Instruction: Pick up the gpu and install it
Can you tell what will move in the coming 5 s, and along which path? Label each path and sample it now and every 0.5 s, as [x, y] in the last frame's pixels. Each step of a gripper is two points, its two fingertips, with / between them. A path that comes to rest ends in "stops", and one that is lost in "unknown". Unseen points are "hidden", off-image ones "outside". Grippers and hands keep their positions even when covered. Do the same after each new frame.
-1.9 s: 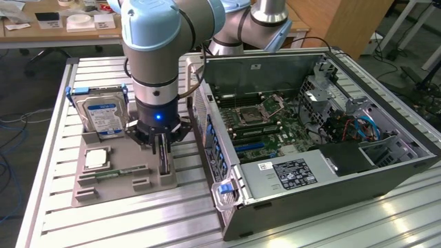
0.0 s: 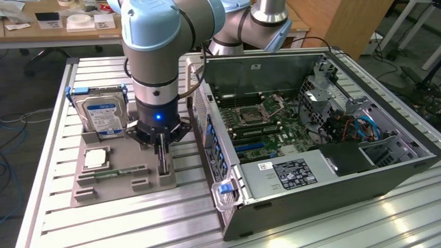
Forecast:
graphics card: [162, 149] [162, 149] [162, 149] [162, 149] [161, 146] [161, 143] [160, 139] [160, 134] [159, 128] [158, 122] [157, 116]
gripper: [165, 151]/[157, 152] [165, 151]/[157, 152] [165, 151]/[157, 152] [165, 150]/[157, 151] [165, 148]/[157, 148] [164, 144]/[156, 145] [164, 140]/[155, 140] [163, 134]/[155, 135] [163, 128]/[154, 129] [162, 123]/[153, 123] [161, 116]/[152, 116]

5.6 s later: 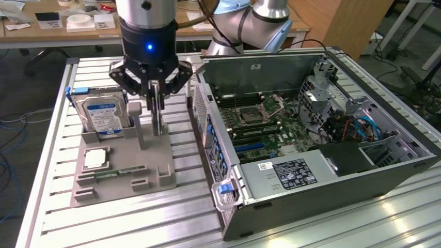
graphics card: [156, 109] [156, 105] [155, 101] [154, 95] [154, 90] [153, 84] [153, 80] [157, 80] [159, 80] [162, 79] [165, 79]
gripper: [161, 108]/[151, 108] [160, 101]/[150, 101] [159, 99]/[149, 100] [159, 96]/[149, 97] [158, 91]/[148, 92] [158, 85]/[147, 85] [158, 81]/[147, 81] [161, 81]/[150, 81] [163, 80]/[152, 81] [166, 80]/[155, 81] [168, 80]/[158, 80]

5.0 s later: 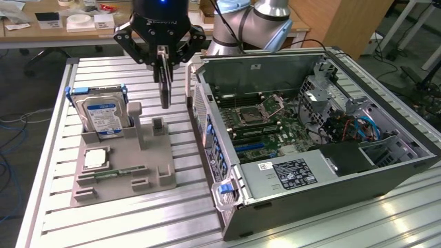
graphics card: [165, 79] [167, 79] [170, 79] [172, 79] [175, 78] [178, 78] [181, 78] [184, 77] [187, 77] [189, 77] [191, 77]
gripper: [168, 80]/[158, 80] [171, 80]/[160, 80] [173, 79]/[163, 80] [176, 79]/[166, 80] [179, 79]/[168, 79] [182, 79]/[171, 79] [184, 79]/[174, 79] [186, 78]/[176, 79] [189, 78]/[179, 78] [191, 78]/[181, 78] [193, 78]/[183, 78]

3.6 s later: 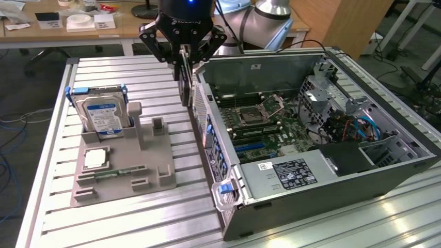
graphics card: [185, 77] [187, 77] [189, 77] [192, 77] [194, 77] [197, 76] [199, 76] [202, 76] [205, 76] [209, 75] [212, 75]
gripper: [187, 78]/[177, 79] [190, 78]/[180, 78] [192, 78]/[182, 78] [194, 78]/[184, 78] [195, 78]/[185, 78] [198, 78]/[188, 78] [200, 77]/[190, 78] [203, 77]/[193, 77] [206, 77]/[196, 77] [209, 77]/[199, 77] [211, 76]/[202, 77]

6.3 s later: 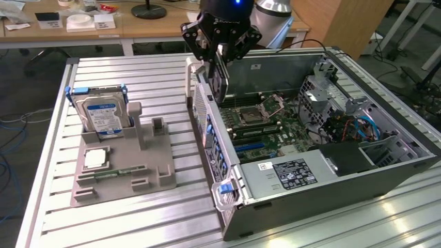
graphics card: [219, 75] [222, 75] [225, 74] [228, 74] [232, 74] [235, 73] [240, 73] [244, 73] [249, 72] [253, 72] [258, 72]
gripper: [219, 76]/[210, 76] [221, 76]/[212, 76] [224, 75]/[215, 76] [227, 75]/[218, 75] [231, 75]/[221, 75] [234, 75]/[225, 75] [237, 75]/[228, 75] [242, 74]/[233, 74] [248, 74]/[239, 74] [254, 74]/[246, 74] [259, 73]/[251, 73]

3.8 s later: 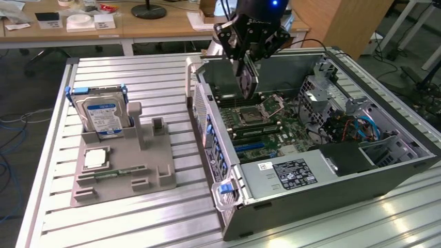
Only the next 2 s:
graphics card: [247, 72] [251, 72] [256, 72] [261, 72] [266, 72]
gripper: [245, 74]/[236, 74] [251, 74]/[243, 74] [257, 73]/[249, 73] [261, 73]/[253, 73] [263, 73]/[255, 73]

